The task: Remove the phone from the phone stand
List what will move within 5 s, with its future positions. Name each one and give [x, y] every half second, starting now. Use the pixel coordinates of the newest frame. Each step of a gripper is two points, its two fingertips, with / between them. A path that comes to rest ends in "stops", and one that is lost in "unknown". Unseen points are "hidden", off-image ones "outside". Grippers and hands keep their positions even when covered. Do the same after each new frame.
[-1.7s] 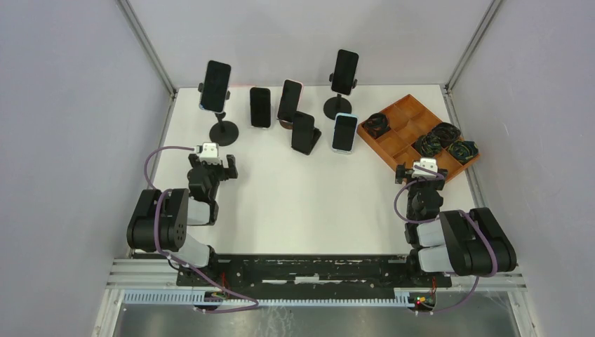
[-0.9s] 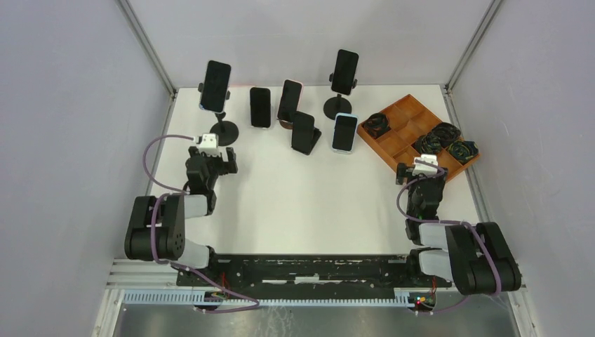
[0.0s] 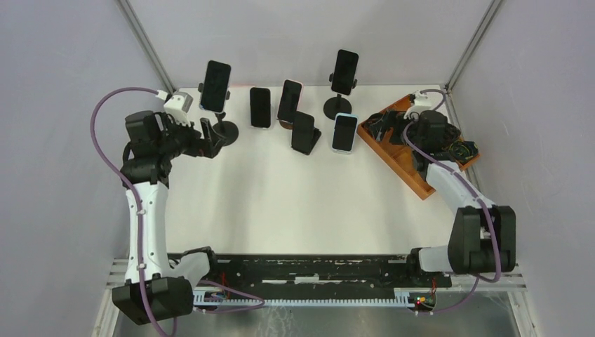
phone with light blue case: [344, 133] [344, 133] [343, 133] [341, 132] [338, 128] [325, 135] [286, 188] [257, 213] [248, 219] [252, 220] [253, 220]
robot's left gripper: [202, 133]/[226, 138] [219, 149]/[237, 157] [225, 160]/[241, 172] [227, 164]/[240, 176] [228, 166]/[240, 177] [216, 158]/[234, 168] [202, 159]/[223, 165] [203, 161]/[224, 168] [205, 162]/[225, 169] stops
robot's right gripper: [371, 127]/[393, 127] [343, 126]/[359, 119] [343, 126]/[353, 121] [341, 124]/[344, 122] [343, 119]/[345, 117] [325, 124]/[327, 122] [283, 191]/[285, 189] [252, 199]/[254, 199] [248, 206]/[249, 206] [251, 207]/[254, 206] [258, 205]/[267, 202]

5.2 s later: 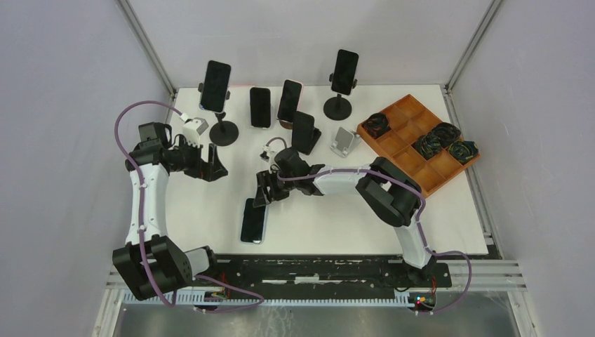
black phone: [302, 132] [302, 132] [302, 132] [302, 132] [301, 132] [300, 130] [299, 120] [297, 166] [293, 209] [284, 224] [281, 222]
robot's right gripper: [255, 204]/[266, 200] [259, 189]/[277, 178] [303, 122]/[325, 110] [303, 127]/[318, 116] [303, 124]/[307, 121] [302, 122]/[303, 121] [302, 111]/[303, 110] [305, 120]/[307, 119] [300, 204]/[301, 203] [287, 212]/[288, 212] [282, 207]/[283, 207]

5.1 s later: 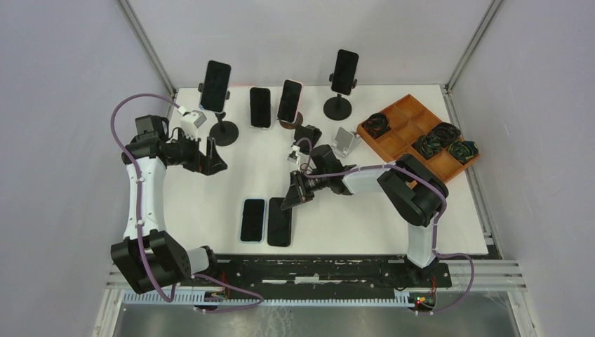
robot's right gripper: [283, 207]/[284, 207] [289, 209]/[294, 207] [284, 206]/[293, 201] [284, 193]/[299, 185] [294, 85]/[316, 78] [289, 112]/[307, 107] [284, 102]/[298, 97] [284, 103]/[291, 101] [280, 100]/[291, 97] [284, 89]/[294, 87] [288, 83]/[293, 82]

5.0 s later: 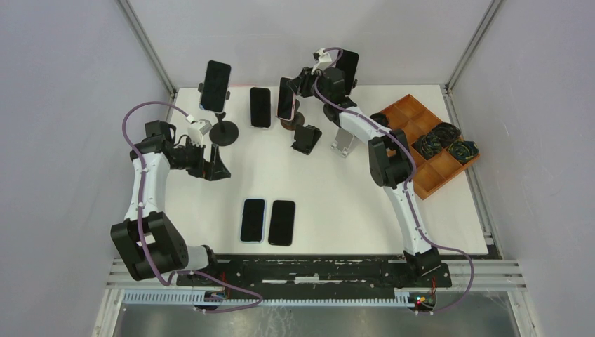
phone with pink case: [286, 99] [285, 100] [295, 131] [323, 207] [316, 218] [313, 222] stops
robot's left gripper: [213, 168]/[230, 174] [213, 168]/[230, 174] [211, 166]/[229, 173] [211, 166]/[229, 173] [211, 165]/[229, 173] [211, 165]/[229, 172] [212, 165]/[229, 172] [212, 165]/[230, 172] [215, 164]/[232, 172] [238, 144]/[255, 155] [253, 108]/[273, 118]
robot's right gripper: [288, 83]/[293, 82] [290, 83]/[290, 83] [286, 80]/[286, 80] [321, 184]/[321, 184] [317, 199]/[317, 199] [319, 210]/[319, 210] [316, 205]/[317, 205] [315, 204]/[315, 204] [315, 202]/[317, 203] [317, 191]/[334, 192] [325, 187]/[345, 185]

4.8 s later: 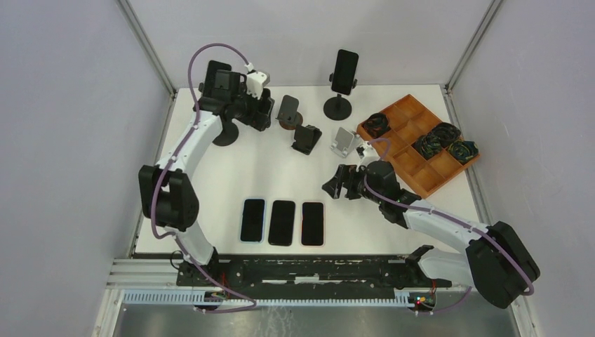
black phone: [260, 107] [260, 107] [260, 107] [260, 107] [260, 107] [260, 107] [260, 107] [261, 107] [263, 107] [272, 116] [281, 138]
robot's left gripper: [249, 111]/[270, 122] [246, 98]/[269, 110] [252, 110]/[273, 118] [253, 95]/[274, 101] [251, 94]/[273, 99] [248, 93]/[271, 97] [248, 88]/[271, 91] [253, 95]/[270, 98] [253, 95]/[272, 98] [266, 81]/[268, 81] [265, 106]/[272, 109]
robot's right gripper: [324, 186]/[343, 184] [322, 183]/[341, 179] [324, 183]/[343, 178] [324, 186]/[343, 182] [324, 187]/[342, 182] [324, 191]/[342, 186] [323, 192]/[340, 187] [326, 191]/[342, 187] [325, 192]/[340, 188] [319, 173]/[336, 166] [308, 154]/[326, 144]

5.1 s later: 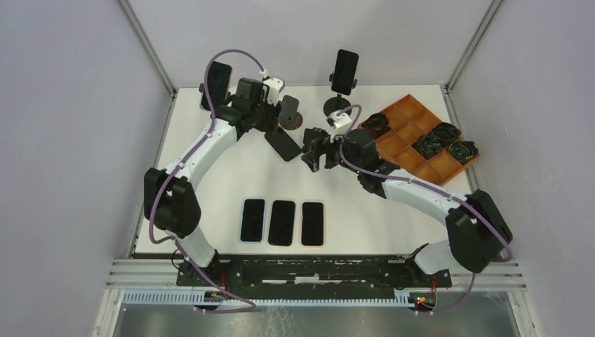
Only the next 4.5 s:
black phone: [283, 143] [282, 143] [282, 143] [282, 142] [282, 142] [283, 143] [288, 150] [314, 173] [348, 204] [348, 215]
robot's left gripper: [263, 118]/[277, 124] [233, 123]/[255, 130] [232, 147]/[248, 159] [236, 150]/[249, 164] [236, 148]/[249, 162] [235, 143]/[249, 158] [234, 143]/[248, 158] [226, 137]/[243, 149] stops
robot's right gripper: [302, 157]/[322, 147] [270, 145]/[288, 133] [274, 150]/[293, 138] [275, 148]/[294, 135] [278, 148]/[295, 134] [280, 154]/[296, 141] [282, 153]/[295, 143] [306, 176]/[322, 165] [345, 213]/[363, 207] [341, 225]/[359, 221]

